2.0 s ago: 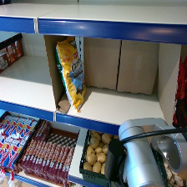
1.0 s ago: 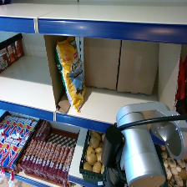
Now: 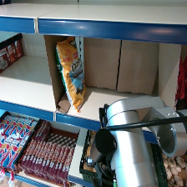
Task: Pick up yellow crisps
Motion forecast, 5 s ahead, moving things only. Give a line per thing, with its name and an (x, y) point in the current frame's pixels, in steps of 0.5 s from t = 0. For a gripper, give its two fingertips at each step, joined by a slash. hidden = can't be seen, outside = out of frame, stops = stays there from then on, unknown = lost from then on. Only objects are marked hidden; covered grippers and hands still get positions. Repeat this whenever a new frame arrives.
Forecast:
black robot gripper: (95, 150)/(121, 155) (93, 137)/(119, 142) (91, 128)/(116, 132) (86, 119)/(111, 123) (80, 113)/(105, 117) (76, 107)/(101, 111) (74, 102)/(98, 105) (72, 98)/(96, 101) (71, 95)/(94, 97) (69, 92)/(91, 94) (66, 89)/(88, 92)

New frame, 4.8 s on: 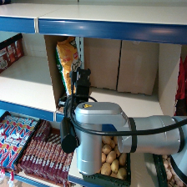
yellow crisp bag: (72, 73) (72, 73) (72, 73) (72, 73) (72, 73) (73, 72) (73, 72) (74, 71) (75, 71) (76, 73) (76, 76)
black robot gripper: (67, 90)/(89, 93) (64, 88)/(86, 90) (62, 86)/(84, 88) (61, 84)/(82, 86) (63, 82)/(81, 83) (67, 80)/(82, 82) (69, 79)/(81, 80) (72, 78)/(80, 79) (75, 78)/(80, 78) (76, 80)/(81, 80) (77, 82)/(82, 82)

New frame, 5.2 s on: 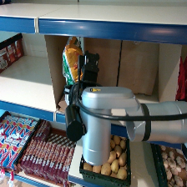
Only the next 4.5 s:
yellow crisp bag: (77, 77) (76, 94) (75, 111) (75, 133) (76, 149) (80, 163) (84, 170) (87, 170) (88, 167) (88, 165)
black robot gripper: (77, 82)/(82, 83) (77, 94)/(82, 95) (76, 106)/(82, 107) (76, 123)/(82, 124) (78, 140)/(84, 142) (81, 156)/(87, 158) (85, 164)/(91, 166) (88, 165)/(93, 166) (88, 163)/(94, 164) (88, 161)/(94, 162)

